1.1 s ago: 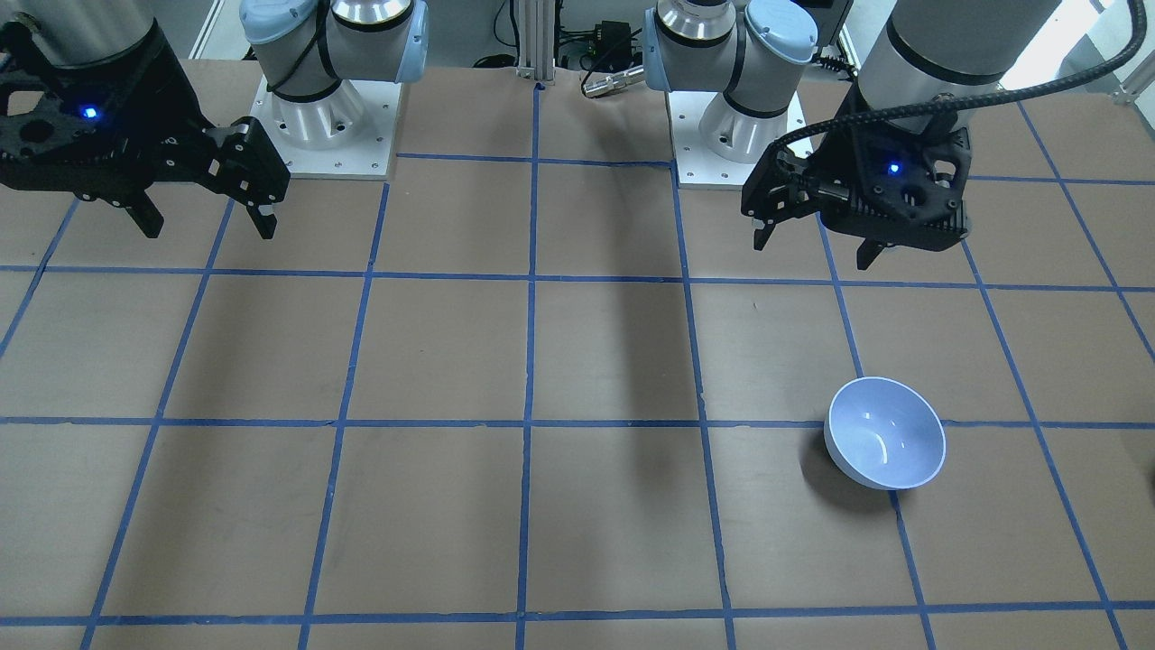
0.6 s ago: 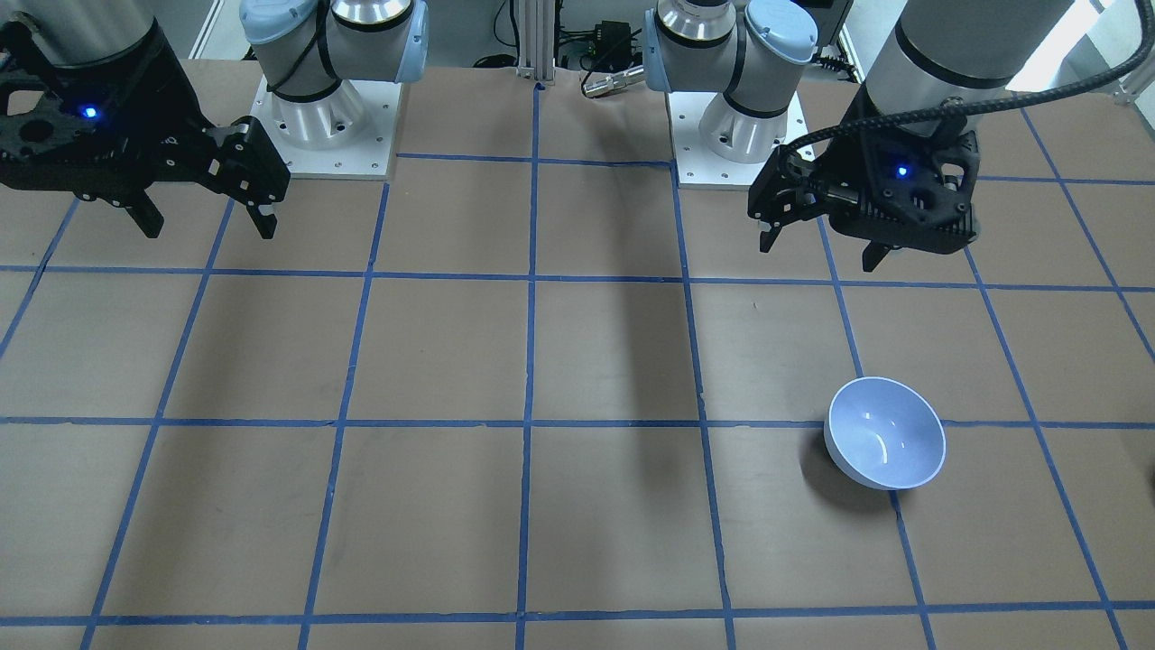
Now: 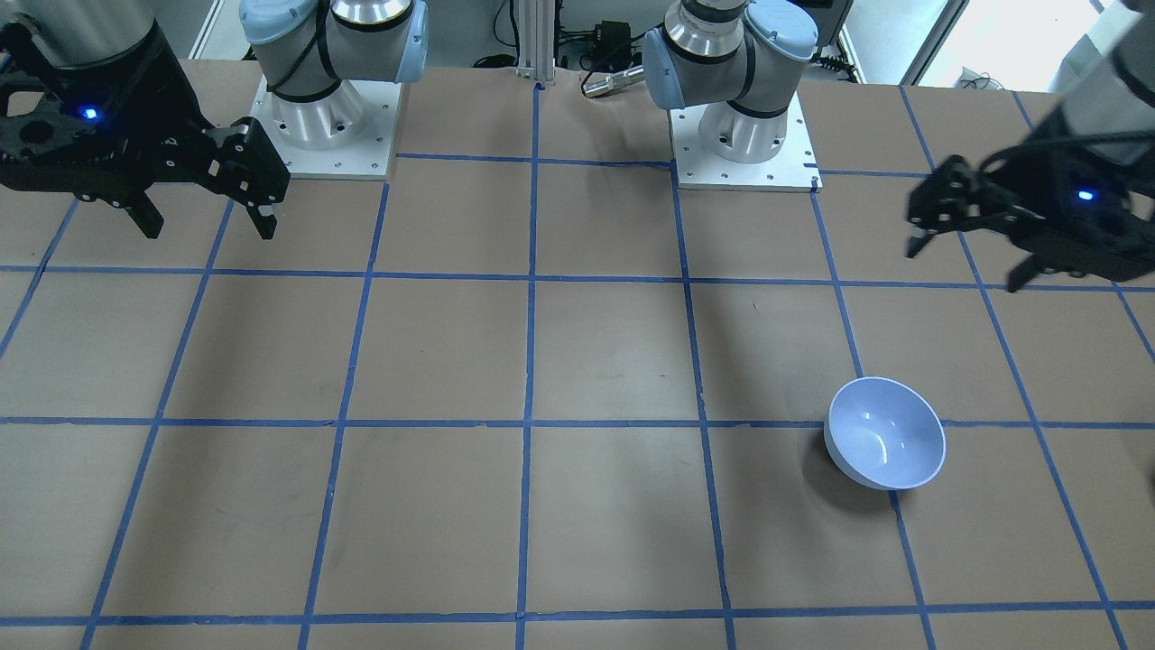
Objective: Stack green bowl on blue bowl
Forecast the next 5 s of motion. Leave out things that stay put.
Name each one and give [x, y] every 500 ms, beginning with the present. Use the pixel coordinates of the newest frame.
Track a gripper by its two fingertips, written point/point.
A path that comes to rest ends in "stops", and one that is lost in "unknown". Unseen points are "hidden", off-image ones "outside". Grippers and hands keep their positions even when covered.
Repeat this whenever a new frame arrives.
robot's left gripper: [1002, 284]/[912, 253] outside/[1108, 273] outside outside outside outside outside outside [1152, 397]/[1150, 394] [1036, 367]/[1033, 365] [908, 371]/[906, 369]

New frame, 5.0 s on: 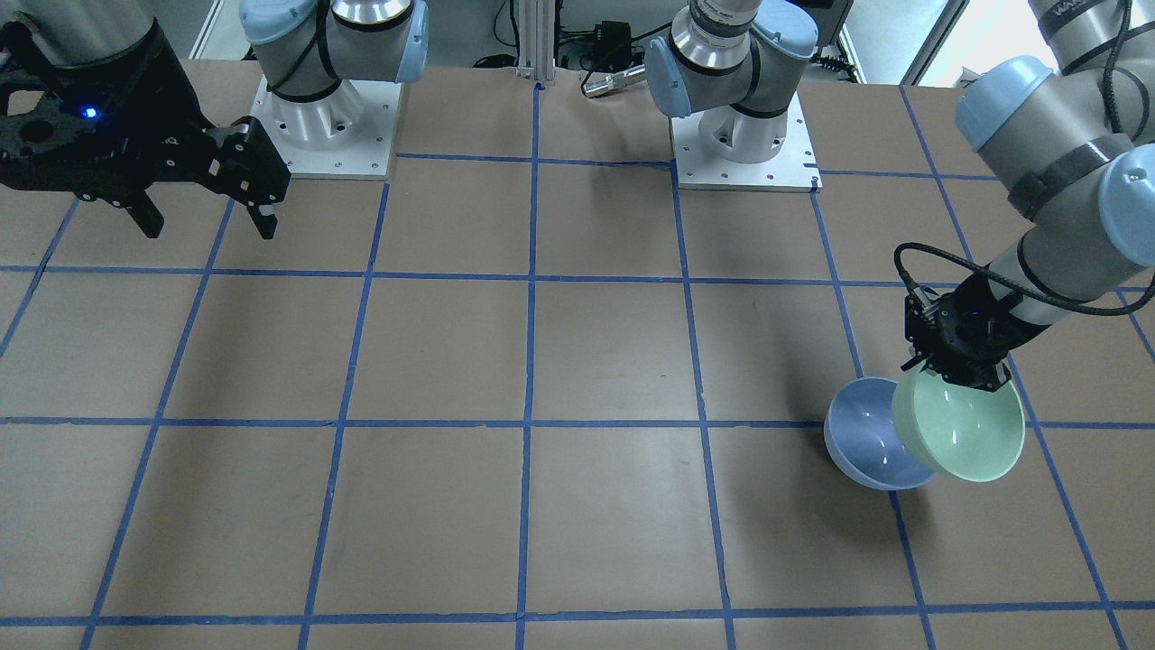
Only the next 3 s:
green bowl: [958, 424] [921, 428] [906, 427] [894, 426] stops
robot's left gripper: [912, 371]/[910, 368] [877, 377]/[875, 375] [893, 393]/[866, 361] [953, 324]/[887, 270] [876, 255]/[793, 224] [803, 245]/[716, 232] [812, 259]/[722, 245]

